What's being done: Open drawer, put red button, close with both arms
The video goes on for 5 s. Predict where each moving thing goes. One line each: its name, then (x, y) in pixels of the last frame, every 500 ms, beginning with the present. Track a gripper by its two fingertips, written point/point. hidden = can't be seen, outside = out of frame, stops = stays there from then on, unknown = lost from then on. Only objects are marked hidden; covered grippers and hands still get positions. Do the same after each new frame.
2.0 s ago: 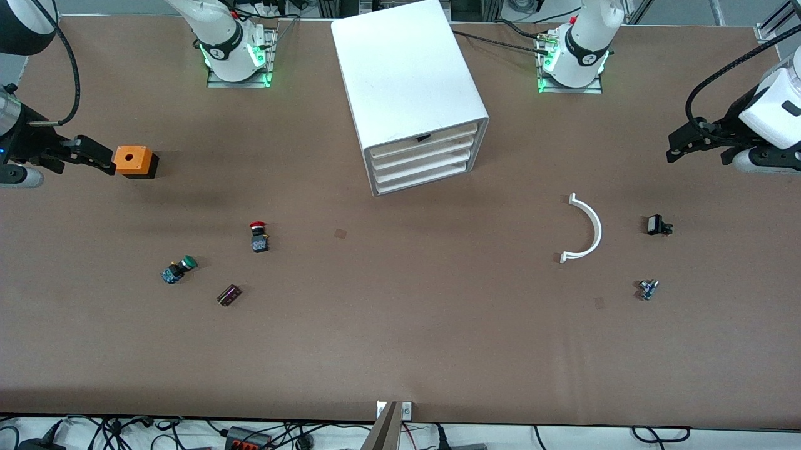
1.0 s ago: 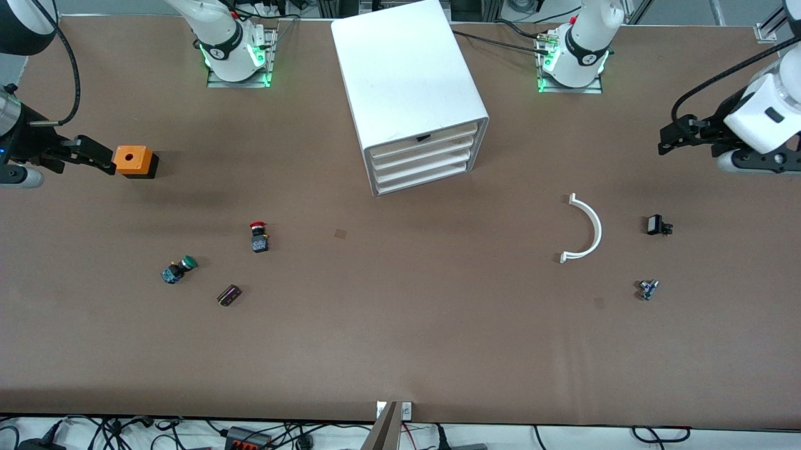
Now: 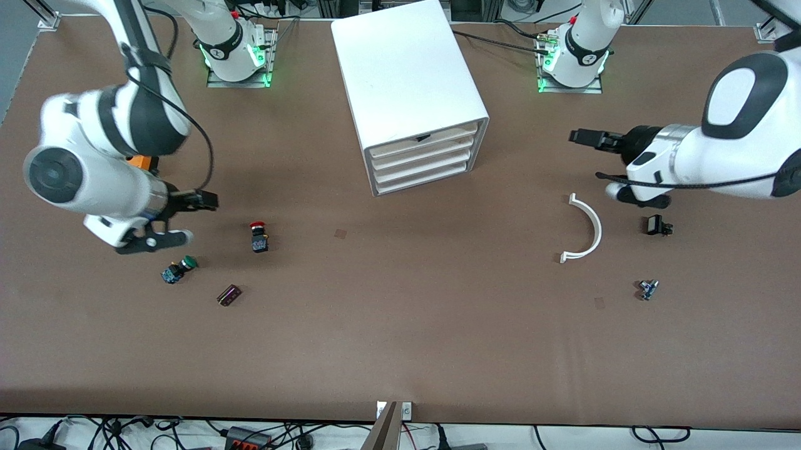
red push button: (259, 236) (259, 236) (259, 236) (259, 236) (259, 236) (256, 246) (246, 256) (290, 240) hidden hidden hidden
white cabinet drawer: (417, 117) (417, 117) (417, 117) (417, 117) (417, 117) (418, 123) (424, 150) (429, 169) stops
robot's left gripper: (572, 136)/(604, 144) (503, 165)/(520, 182) (467, 168)/(470, 185) (457, 153)/(456, 169) (446, 142)/(445, 151) (446, 146)/(445, 149) (452, 169)/(452, 172) (461, 194)/(462, 201) (486, 216)/(491, 227) (522, 229)/(548, 232) (555, 255)/(588, 254)
robot's right gripper: (170, 212)/(210, 206) (220, 235)/(255, 228) (241, 242)/(273, 235) (242, 241)/(274, 235) (249, 242)/(267, 238) (245, 259)/(259, 256) (233, 267)/(249, 263) (279, 258)/(296, 252) (355, 220)/(372, 215) (407, 198)/(423, 192) (421, 192)/(437, 188)

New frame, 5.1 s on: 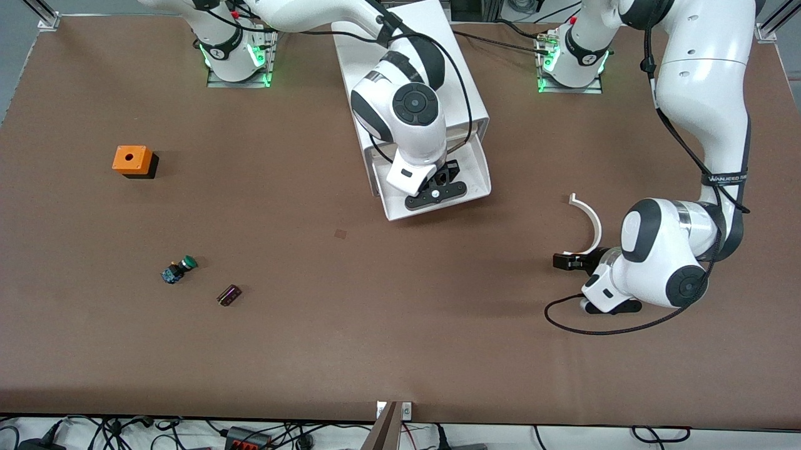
red push button: hidden hidden hidden (427, 183) (427, 183) (427, 183) (424, 172) (419, 156) hidden hidden hidden
white cabinet drawer: (429, 172) (429, 172) (429, 172) (429, 172) (429, 172) (429, 172) (427, 162) (423, 145) (419, 126) (417, 117) (417, 117)
robot's left gripper: (556, 258)/(589, 257) (557, 272)/(590, 270) (556, 272)/(590, 270) (544, 271)/(577, 267) (494, 262)/(527, 257) (448, 233)/(481, 227) (428, 210)/(461, 203) (421, 185)/(454, 180) (413, 170)/(445, 165) (414, 166)/(447, 161) (419, 172)/(452, 165)
robot's right gripper: (421, 192)/(436, 188) (417, 187)/(432, 184) (418, 189)/(450, 181) (359, 228)/(401, 226) (245, 251)/(290, 251) (175, 252)/(221, 250) (127, 248)/(175, 250) (70, 229)/(115, 232) (57, 209)/(103, 212) (66, 189)/(113, 191) (72, 178)/(117, 180)

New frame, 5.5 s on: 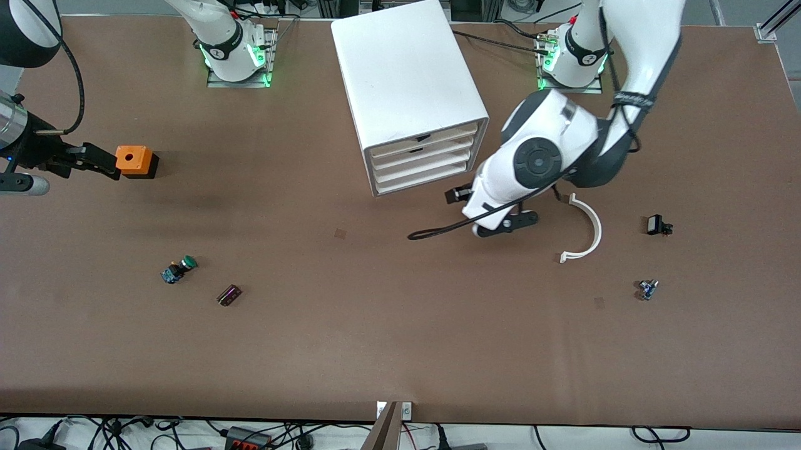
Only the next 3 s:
robot's left gripper: (458, 197)/(494, 188) (540, 206)/(584, 199) (641, 172)/(693, 176) (674, 177)/(724, 187) (674, 170)/(725, 181) stops

